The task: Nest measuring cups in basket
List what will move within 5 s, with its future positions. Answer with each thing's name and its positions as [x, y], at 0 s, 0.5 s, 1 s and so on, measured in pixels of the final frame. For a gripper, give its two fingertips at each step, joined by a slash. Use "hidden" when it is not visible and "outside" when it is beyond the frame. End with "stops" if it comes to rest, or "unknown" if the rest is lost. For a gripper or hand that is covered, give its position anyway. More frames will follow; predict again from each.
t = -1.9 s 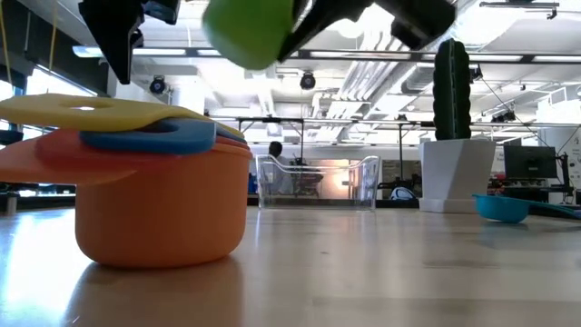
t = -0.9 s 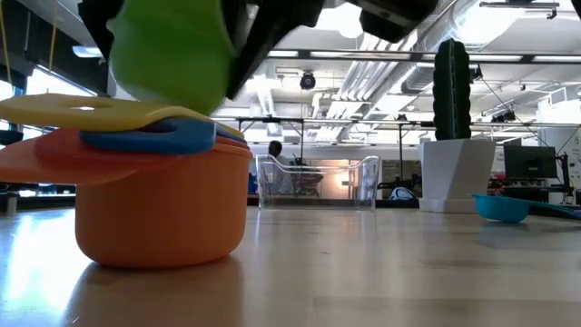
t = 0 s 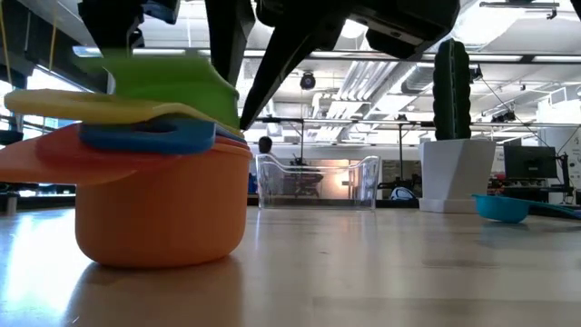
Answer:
green measuring cup: [172, 99] [182, 135] stops
robot's right gripper: [224, 125]/[241, 131] [220, 122]/[249, 132] [305, 95]/[330, 100] [325, 103]/[337, 105] [312, 117]/[318, 117] [354, 133]/[355, 131] [430, 137]/[431, 134] [468, 163]/[473, 160] [477, 188]/[486, 184] [477, 203]/[488, 198] [490, 208]/[492, 207]

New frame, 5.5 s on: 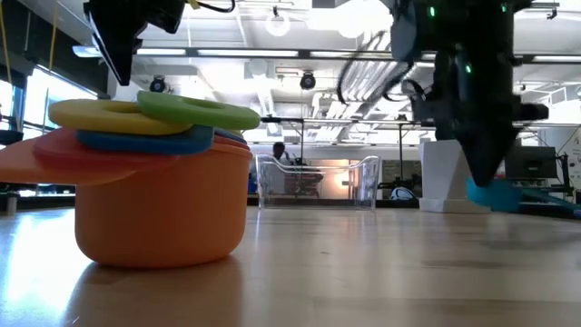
orange measuring cup: [151, 202] [151, 202] [151, 202] [151, 202] [151, 202] [151, 202] [151, 202] [164, 203] [198, 205] [248, 201] [289, 198]
red measuring cup: [151, 183] [151, 183] [151, 183] [151, 183] [151, 183] [151, 183] [151, 183] [166, 184] [205, 186] [255, 187] [294, 188]
blue measuring cup: [160, 167] [160, 167] [160, 167] [160, 167] [160, 167] [160, 167] [160, 167] [175, 169] [214, 174] [261, 178] [298, 181]
yellow measuring cup: [150, 150] [150, 150] [150, 150] [150, 150] [150, 150] [150, 150] [150, 150] [168, 152] [215, 159] [262, 168] [299, 174]
green measuring cup: [182, 135] [182, 135] [182, 135] [182, 135] [182, 135] [182, 135] [182, 135] [195, 138] [225, 145] [269, 157] [304, 167]
teal measuring cup: [507, 195] [442, 123] [378, 51] [345, 13] [359, 26] [371, 36] [375, 40] [376, 40] [376, 42] [372, 38] [356, 28]
robot's left gripper: [123, 85]/[123, 81] [134, 84]/[135, 81] [119, 76]/[117, 71] [97, 49]/[88, 39] [99, 10]/outside [84, 51]/[49, 38] [43, 95]/outside [36, 156]/outside [123, 171]/[81, 167] [245, 172]/[233, 171] [237, 141]/[226, 136]
robot's right gripper: [480, 188]/[480, 188] [410, 87]/[410, 87] outside outside outside outside [348, 4]/[348, 4] [351, 7]/[351, 7] [348, 6]/[348, 6] [345, 4]/[345, 4] outside

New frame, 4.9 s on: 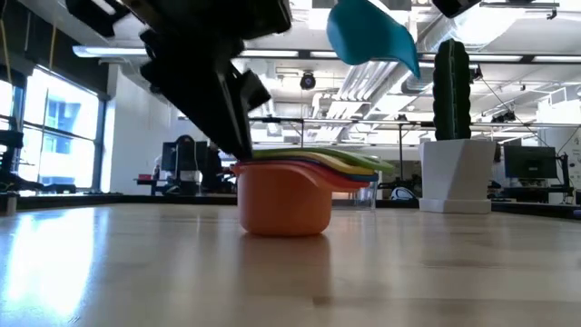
teal measuring cup: [369, 35] [322, 16] [309, 17] [305, 51] [303, 89] [305, 118] [307, 153] [307, 160] stops
robot's left gripper: [245, 158]/[235, 154] [181, 98]/[169, 91] [131, 77]/[120, 72] [131, 65]/[121, 60] [129, 65]/[120, 60] [129, 65]/[119, 60] [129, 65]/[119, 60] [123, 67]/[113, 62] stops
robot's right gripper: outside outside outside [271, 19]/[271, 19] [264, 81]/[264, 81] [265, 105]/[265, 105] [259, 105]/[269, 108] [264, 83]/[280, 89] [360, 79]/[376, 83] [474, 125]/[485, 123] [562, 122]/[569, 118]

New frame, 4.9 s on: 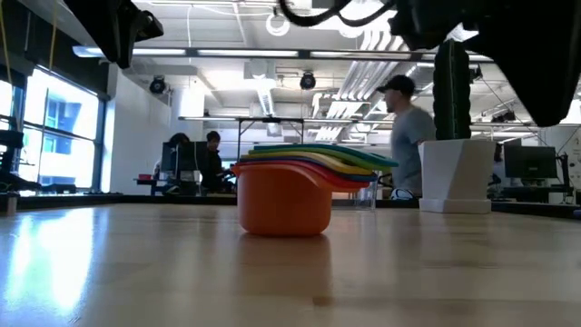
purple measuring cup: hidden hidden hidden hidden hidden hidden hidden [356, 69] [332, 50] [309, 46] [312, 92]
robot's right gripper: [553, 130]/[561, 126] [569, 126]/[579, 128] outside outside outside outside [421, 121]/[421, 121] [328, 58]/[328, 58] [301, 16]/[301, 16] [289, 36]/[290, 37] [280, 83]/[280, 83]

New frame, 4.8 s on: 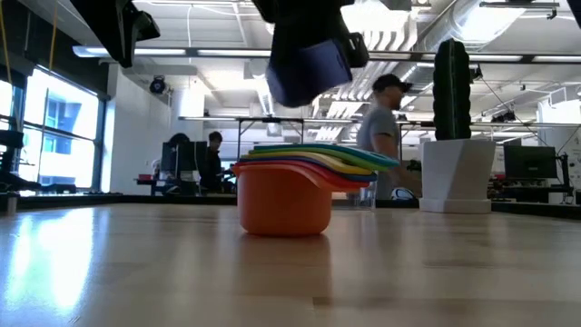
purple measuring cup: [307, 74] [320, 119] [323, 123] [312, 154] stops
robot's left gripper: [125, 66]/[118, 61] [125, 66]/[118, 61] [125, 66]/[118, 61] [125, 66]/[118, 61] [143, 52]/[138, 44] [200, 3]/outside outside outside [250, 65]/[240, 55] [237, 132]/[224, 125] [244, 173]/[232, 170]
robot's right gripper: [277, 63]/[277, 63] [285, 108]/[286, 108] [290, 112]/[291, 114] [284, 107]/[291, 117] [324, 74]/[330, 83] [324, 10]/[330, 17] [350, 6]/[358, 12] [366, 70]/[377, 76] [378, 134]/[391, 138] [367, 169]/[382, 174] [365, 168]/[381, 175]

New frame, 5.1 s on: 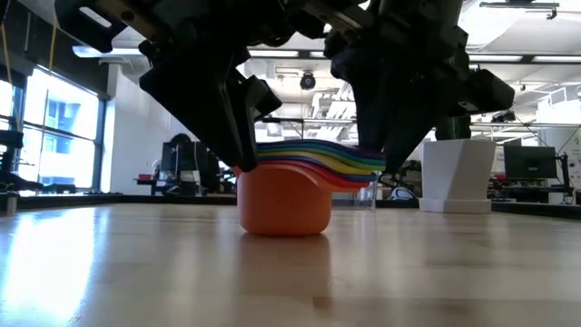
robot's left gripper: [251, 171]/[239, 167] [258, 169]/[248, 166] [238, 142]/[228, 136] [226, 81]/[219, 75] [174, 70]/[170, 68] [146, 73]/[141, 71] stops
robot's right gripper: [359, 167]/[375, 174] [348, 182]/[366, 189] [362, 146]/[379, 153] [327, 62]/[341, 71] [305, 39]/[317, 49] [294, 30]/[330, 61] [292, 37]/[345, 75] [298, 82]/[358, 113] [282, 128]/[347, 153] [283, 158]/[341, 176] [275, 178]/[339, 196]

